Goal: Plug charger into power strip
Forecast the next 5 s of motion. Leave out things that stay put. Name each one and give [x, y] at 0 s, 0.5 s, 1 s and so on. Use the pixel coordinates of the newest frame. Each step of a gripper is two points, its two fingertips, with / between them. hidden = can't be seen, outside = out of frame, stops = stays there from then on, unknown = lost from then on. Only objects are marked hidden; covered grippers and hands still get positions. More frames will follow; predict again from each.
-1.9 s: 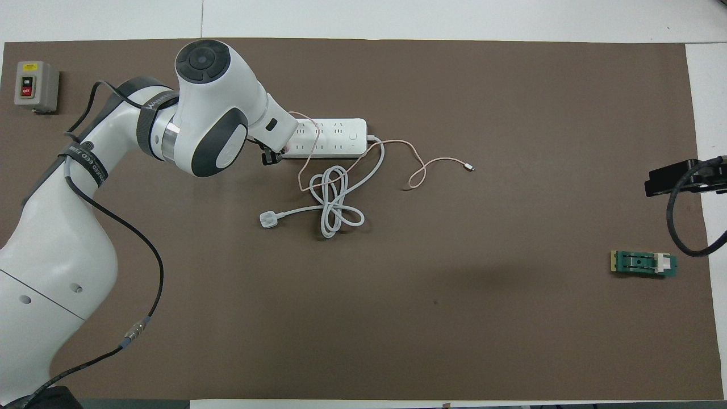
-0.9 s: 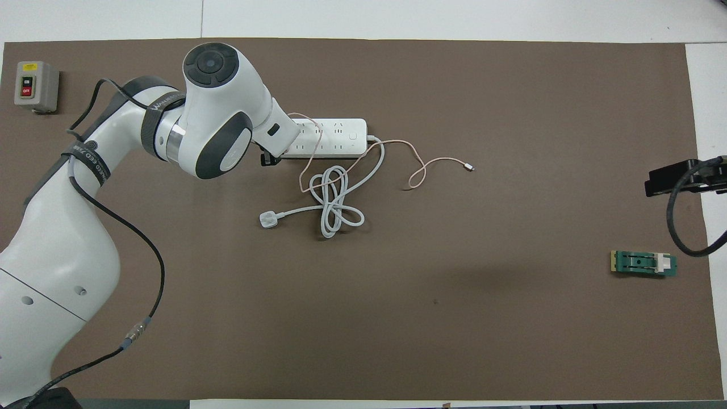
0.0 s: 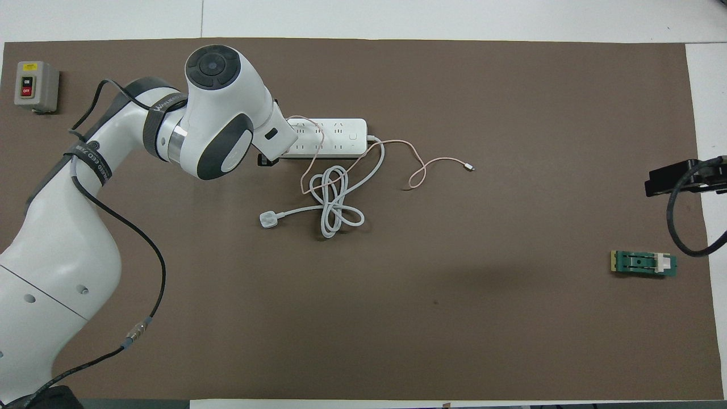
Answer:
robot's left gripper: [278, 151]/[278, 138] [266, 150]/[267, 134] [232, 138]/[230, 96] [156, 138]/[134, 93] [85, 167]/[34, 144] [29, 185]/outside [18, 200]/outside [57, 195]/outside [45, 183]/outside [49, 188]/outside [56, 184]/outside

